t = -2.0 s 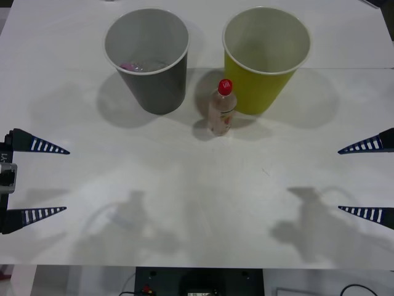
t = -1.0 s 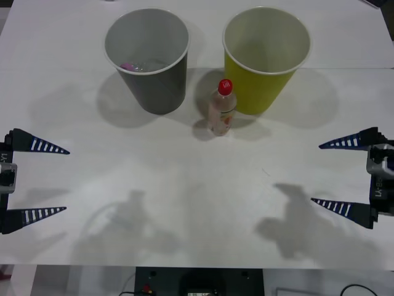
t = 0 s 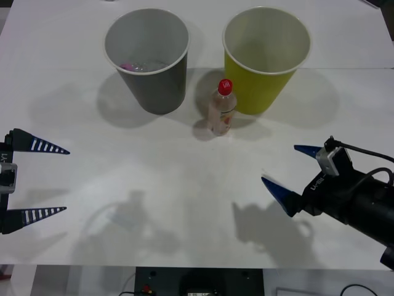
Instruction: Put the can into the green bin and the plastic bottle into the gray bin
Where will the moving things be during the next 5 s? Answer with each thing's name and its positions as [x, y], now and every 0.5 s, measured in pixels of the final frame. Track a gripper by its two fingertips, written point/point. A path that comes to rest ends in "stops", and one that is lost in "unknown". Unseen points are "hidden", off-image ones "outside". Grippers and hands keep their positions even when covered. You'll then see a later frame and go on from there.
clear plastic bottle with red cap: [222, 109] [222, 109] [222, 109] [222, 109] [222, 109] [222, 109] [222, 109] [220, 112] [221, 111] [225, 121] [229, 132]
robot's right gripper: [265, 178]/[295, 149] [248, 163]/[282, 143] [232, 151]/[267, 135] [216, 141]/[251, 126] [209, 130]/[243, 116] [205, 122]/[239, 110] [201, 115]/[235, 104] [210, 112]/[225, 107] [213, 110]/[221, 107] [210, 123]/[218, 118] [217, 137]/[223, 129]

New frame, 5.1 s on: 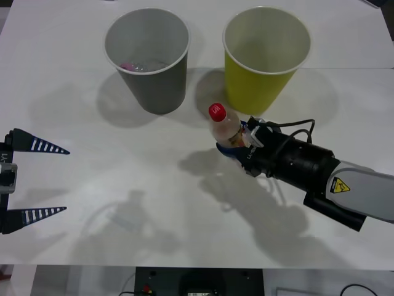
clear plastic bottle with red cap: [230, 133] [251, 130] [271, 120] [268, 94] [250, 56] [228, 24] [197, 11] [175, 9] [172, 27] [170, 45] [163, 72]
robot's right gripper: [220, 138]/[225, 130] [242, 144]/[245, 135] [264, 139]/[267, 130] [261, 103]/[265, 94] [243, 56]/[248, 47] [216, 31]/[221, 24] [181, 8]/[187, 1] [151, 2]/outside [136, 7]/outside [128, 20]/outside [149, 13]/outside

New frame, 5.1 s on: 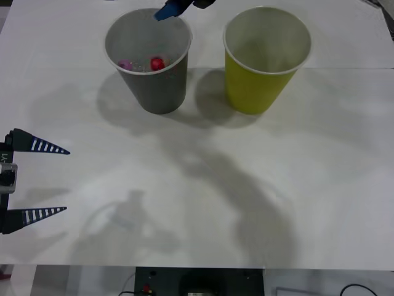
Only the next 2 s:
robot's right gripper: [158, 10]/outside [205, 12]/outside [264, 46]/[281, 9] [314, 97]/[322, 50] [344, 148]/[345, 97]

